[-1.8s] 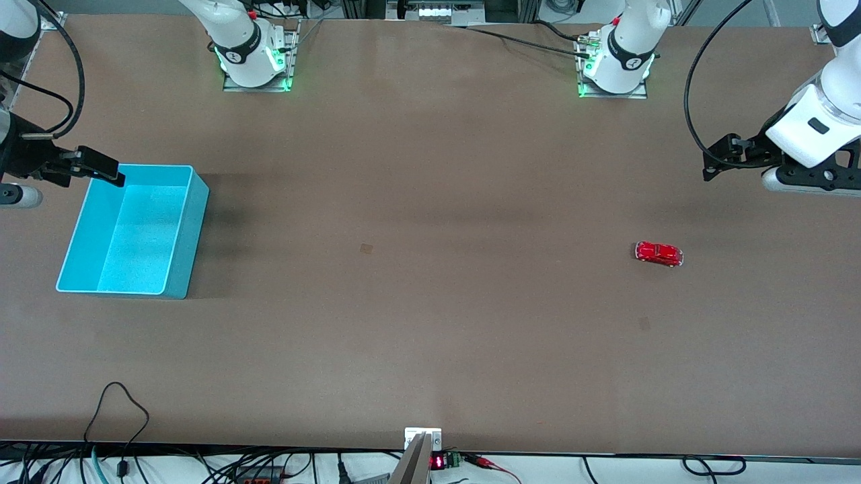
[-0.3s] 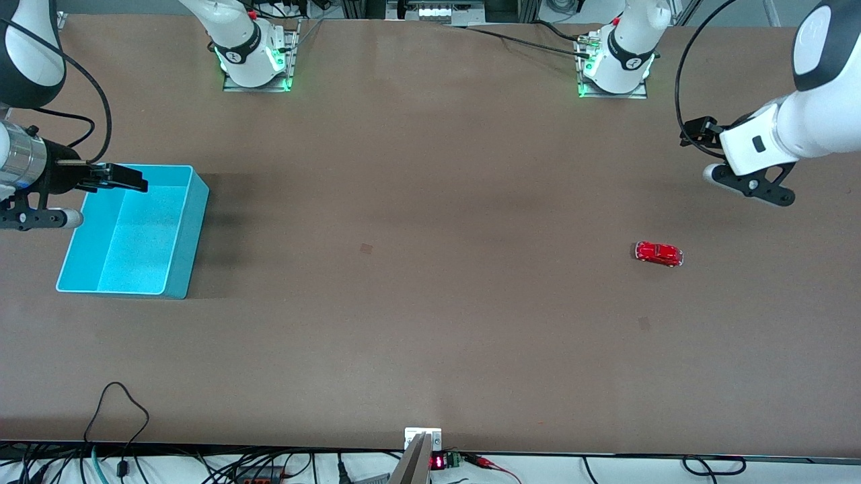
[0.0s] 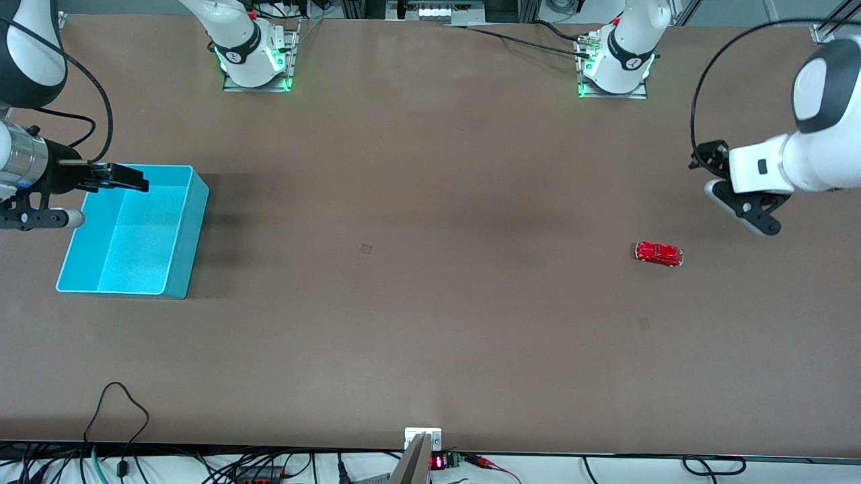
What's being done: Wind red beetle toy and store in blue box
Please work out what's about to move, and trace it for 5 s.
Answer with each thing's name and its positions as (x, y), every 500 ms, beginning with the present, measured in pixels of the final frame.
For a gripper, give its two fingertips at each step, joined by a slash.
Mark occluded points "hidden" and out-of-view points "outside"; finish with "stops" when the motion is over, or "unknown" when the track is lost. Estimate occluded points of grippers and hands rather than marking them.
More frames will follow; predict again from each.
red toy car: (658, 253) (658, 253) (658, 253) (658, 253) (658, 253) (658, 254) (674, 253) (691, 251) (687, 250) (559, 248) (436, 246)
robot's left gripper: (694, 165)/(729, 192) (686, 225)/(701, 262) (666, 233)/(673, 267) (664, 234)/(669, 265) (661, 245)/(664, 261) (661, 245)/(664, 261) (690, 243)/(694, 258) (718, 243)/(723, 258) (727, 230)/(735, 260) (758, 210)/(775, 247) (748, 191)/(773, 228)

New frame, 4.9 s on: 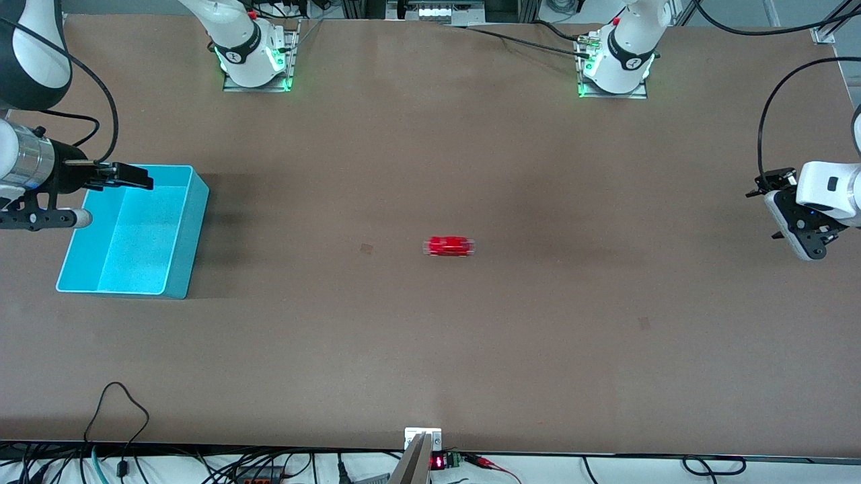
red toy car: (449, 246) (356, 243) (263, 239) (223, 238) (223, 238) (223, 238) (223, 238) (223, 238) (223, 239) (208, 238) (147, 228)
robot's left gripper: (751, 195)/(774, 232) (734, 180)/(772, 211) (717, 178)/(769, 191) (729, 186)/(781, 189) (722, 187)/(775, 189) stops
robot's right gripper: (104, 186)/(149, 185) (104, 186)/(149, 185) (112, 180)/(156, 179) (154, 199)/(194, 194) (190, 218)/(218, 191) (204, 235)/(219, 202) (219, 248)/(226, 215) (219, 251)/(225, 219) (221, 245)/(223, 231) (202, 245)/(210, 230) (141, 233)/(156, 221)

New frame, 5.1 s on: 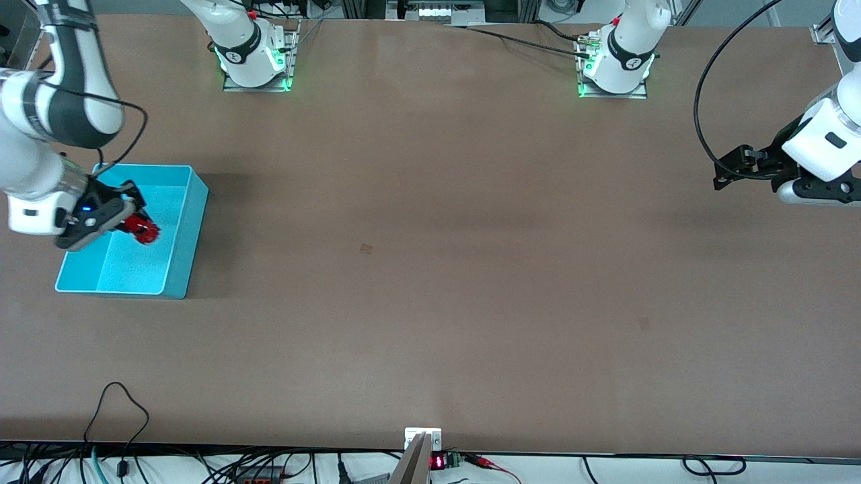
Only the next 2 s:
red toy car: (137, 226) (139, 219) (143, 216) (148, 216) (154, 215)
robot's right gripper: (129, 229)/(144, 218) (117, 218)/(134, 216) (136, 221)/(151, 222) (139, 223)/(158, 224) (106, 222)/(142, 223)

